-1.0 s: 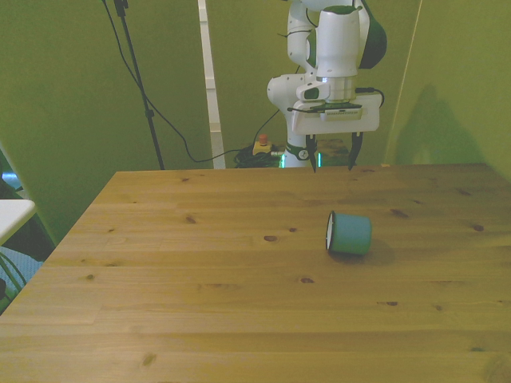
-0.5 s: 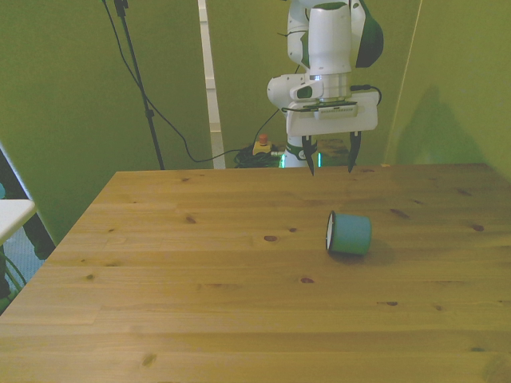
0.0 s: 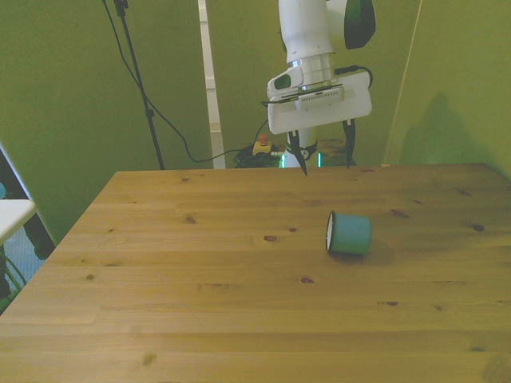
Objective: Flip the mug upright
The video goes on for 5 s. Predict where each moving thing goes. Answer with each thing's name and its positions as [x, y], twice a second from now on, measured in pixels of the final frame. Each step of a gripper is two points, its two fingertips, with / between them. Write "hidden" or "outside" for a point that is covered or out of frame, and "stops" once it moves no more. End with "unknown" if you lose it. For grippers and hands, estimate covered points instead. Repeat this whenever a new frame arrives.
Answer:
teal enamel mug: [348, 234] [348, 234] [348, 234] [348, 234] [348, 234] [348, 234] [352, 235] [358, 234] [363, 233] [365, 227] [371, 211]
gripper: [307, 169]/[345, 163] [295, 198]/[333, 186] [304, 209]/[339, 191] [318, 223]/[350, 202] [335, 229]/[362, 203] [349, 225]/[373, 196] [360, 226]/[384, 196] [363, 225]/[380, 204] [366, 220]/[375, 210] [373, 214]/[373, 214] [386, 192]/[386, 192]

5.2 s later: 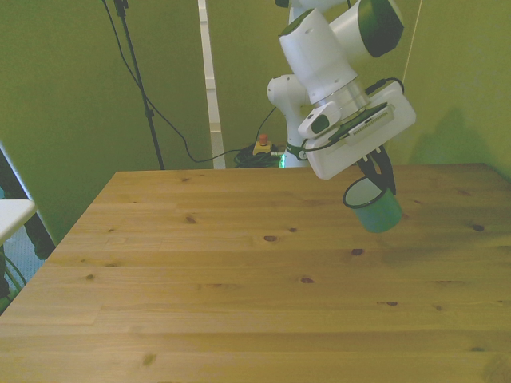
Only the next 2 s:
teal enamel mug: [373, 204] [348, 216] [333, 227] [326, 236] [324, 237]
gripper: [389, 191]/[389, 191] [364, 205]/[364, 205] [347, 226]/[347, 226] [344, 228]/[344, 228] [333, 225]/[344, 224]

